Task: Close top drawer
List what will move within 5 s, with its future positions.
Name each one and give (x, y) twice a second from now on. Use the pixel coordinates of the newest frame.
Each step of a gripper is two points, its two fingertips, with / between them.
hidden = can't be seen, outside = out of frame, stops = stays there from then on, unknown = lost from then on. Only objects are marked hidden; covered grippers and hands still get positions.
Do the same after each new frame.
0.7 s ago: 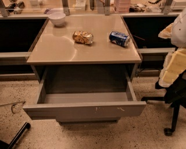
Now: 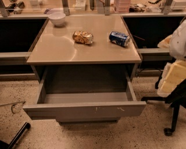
gray drawer: (85, 91) (85, 91) (85, 91) (85, 91) (85, 91) (85, 91) (85, 90) (85, 88) (85, 86) (85, 82) (85, 80)
robot gripper: (158, 46)/(162, 95) (147, 69)/(155, 118) (137, 93)/(147, 141) (129, 100)/(140, 146) (124, 104)/(135, 148) (117, 109)/(127, 148) (112, 106)/(120, 145) (107, 103)/(115, 139) (101, 100)/(109, 133) (95, 95)/(102, 126) (90, 92)/(97, 123)

